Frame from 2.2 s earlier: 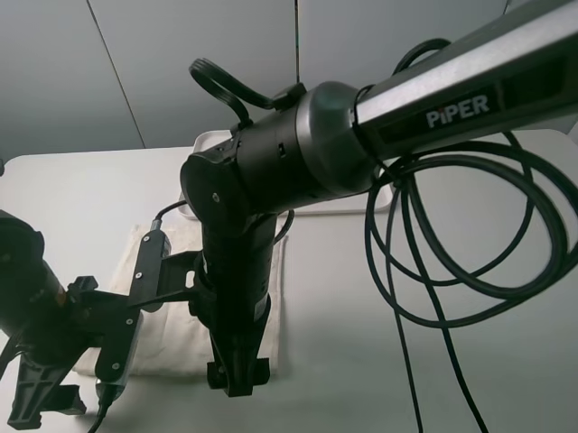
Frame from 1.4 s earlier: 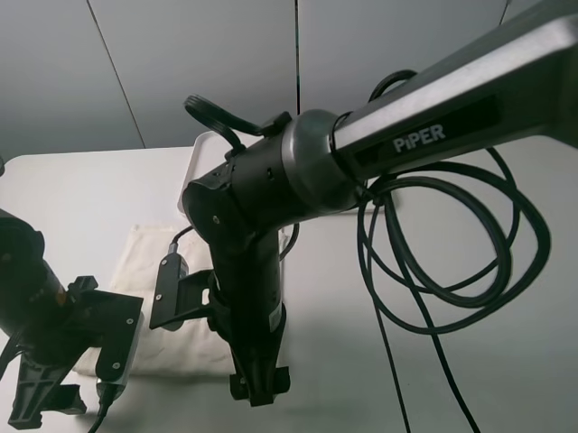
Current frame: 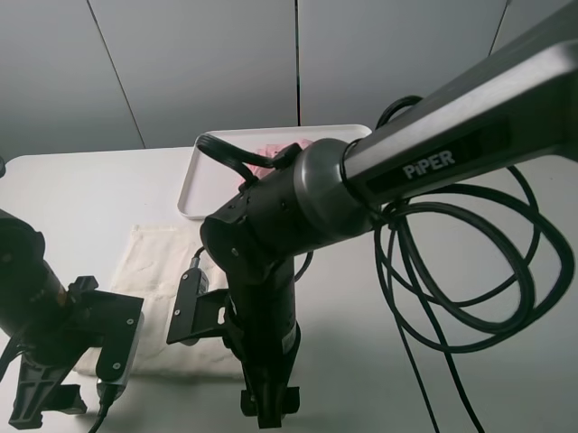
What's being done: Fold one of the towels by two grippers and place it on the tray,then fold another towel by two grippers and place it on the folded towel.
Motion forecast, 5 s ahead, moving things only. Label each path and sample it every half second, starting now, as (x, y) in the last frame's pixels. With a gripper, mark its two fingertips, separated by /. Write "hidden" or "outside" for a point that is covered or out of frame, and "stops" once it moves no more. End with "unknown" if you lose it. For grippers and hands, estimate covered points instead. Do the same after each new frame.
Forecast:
cream towel: (192, 302) (192, 302) (192, 302) (193, 299) (195, 296) (194, 297) (195, 289) (197, 274) (198, 258) (202, 247) (208, 245)
left gripper: (84, 410)/(96, 350) (84, 410)/(96, 350) (85, 410)/(96, 350) (87, 407)/(98, 347) (95, 387)/(105, 338) (97, 366)/(102, 345) (100, 339)/(102, 333) (103, 306)/(105, 300) (106, 272)/(107, 268) (114, 244)/(116, 239) (125, 232)/(127, 227)
right gripper: (270, 401)/(270, 345) (268, 376)/(269, 350) (266, 363)/(266, 357) (266, 356)/(266, 352) (266, 356)/(266, 352) (265, 356)/(265, 352) (267, 338)/(267, 334) (271, 301)/(273, 297) (276, 264)/(279, 260) (281, 234)/(285, 230) (281, 229)/(285, 225)

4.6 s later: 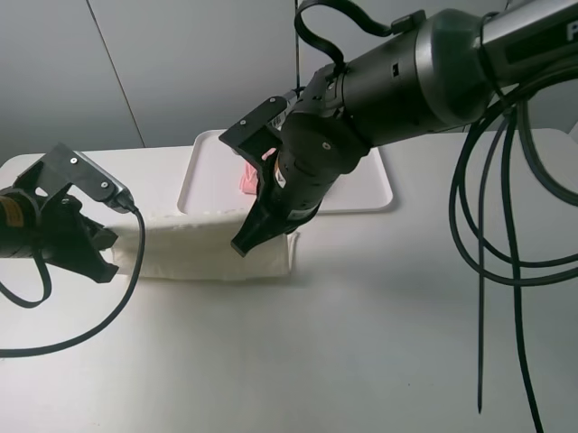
cream towel: (202, 246) (208, 245) (219, 229) (223, 241) (223, 241) (223, 242) stops
left gripper: (116, 241)/(117, 236) (126, 230)/(128, 226) (135, 223)/(135, 218) (145, 236)/(128, 217) (147, 235)/(108, 229) (145, 252)/(99, 249) (142, 270)/(95, 267) (143, 258)/(96, 258) (145, 253)/(98, 253) (147, 255)/(102, 255) (150, 257)/(105, 258)
right gripper: (282, 231)/(285, 227) (281, 228)/(285, 225) (282, 207)/(285, 203) (275, 233)/(312, 213) (275, 246)/(315, 224) (269, 259)/(314, 237) (262, 267)/(311, 245) (261, 247)/(315, 224) (262, 236)/(318, 212) (265, 236)/(320, 213) (267, 237)/(321, 213)

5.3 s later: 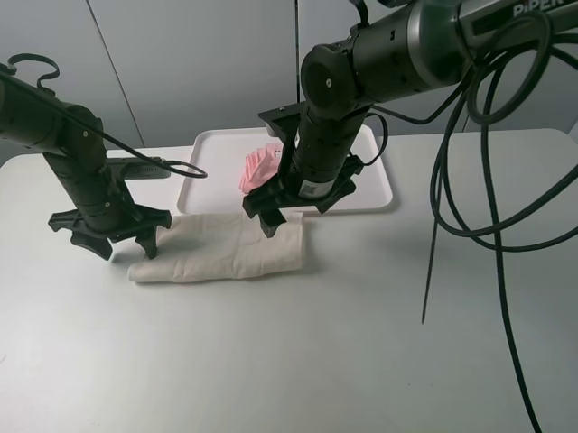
cream towel: (222, 247) (220, 250) (219, 252) (219, 252) (219, 252) (219, 252) (219, 252) (216, 253) (202, 253) (186, 255) (177, 258)
right gripper: (269, 237)/(322, 214) (266, 245)/(313, 226) (269, 246)/(312, 234) (274, 241)/(318, 234) (273, 244)/(315, 238) (269, 252)/(308, 244) (276, 252)/(293, 246) (275, 246)/(283, 242) (245, 231)/(251, 228) (197, 236)/(204, 236) (169, 234)/(175, 237)

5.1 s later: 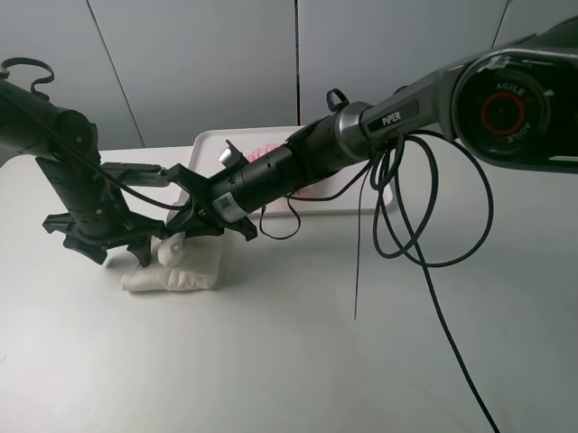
cream towel: (176, 258) (172, 259) (163, 256) (152, 253) (144, 253) (138, 253) (138, 253) (138, 253) (136, 256) (132, 259) (144, 229)
left gripper: (145, 266)/(101, 264) (142, 268)/(96, 264) (135, 228)/(86, 220) (132, 189)/(83, 180) (131, 186)/(81, 177) (132, 184)/(82, 175) (135, 184)/(85, 175) (137, 184)/(88, 175) (138, 184)/(90, 175) (140, 185)/(93, 176) (137, 172)/(90, 163)
right gripper: (165, 234)/(171, 237) (161, 236)/(166, 240) (157, 233)/(163, 237) (152, 224)/(161, 229) (146, 214)/(166, 226) (149, 214)/(179, 228) (152, 227)/(185, 240) (150, 237)/(185, 249) (151, 245)/(178, 254) (154, 253)/(166, 257) (165, 221)/(171, 224)

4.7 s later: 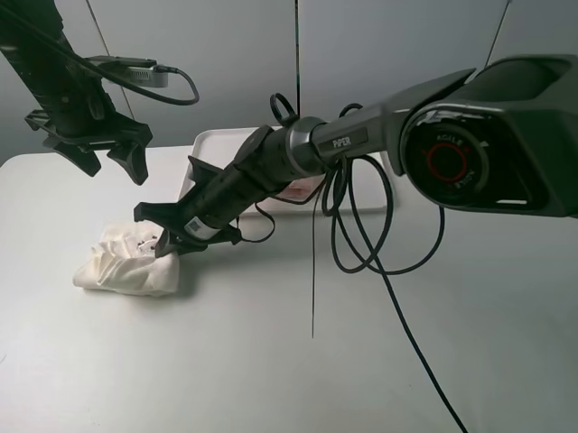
cream towel: (131, 260) (152, 212) (177, 163) (226, 120) (269, 148) (272, 156) stops
left gripper: (141, 185)/(94, 176) (135, 165)/(88, 155) (131, 148)/(83, 138) (132, 147)/(85, 138) (132, 147)/(85, 138) (132, 148)/(85, 138) (127, 142)/(79, 132) outside outside outside outside
right gripper: (155, 255)/(162, 258) (171, 202)/(176, 205) (191, 148)/(196, 152) (240, 106)/(245, 109) (285, 138)/(290, 141) (285, 147)/(310, 156) (325, 119)/(369, 117) outside outside outside outside

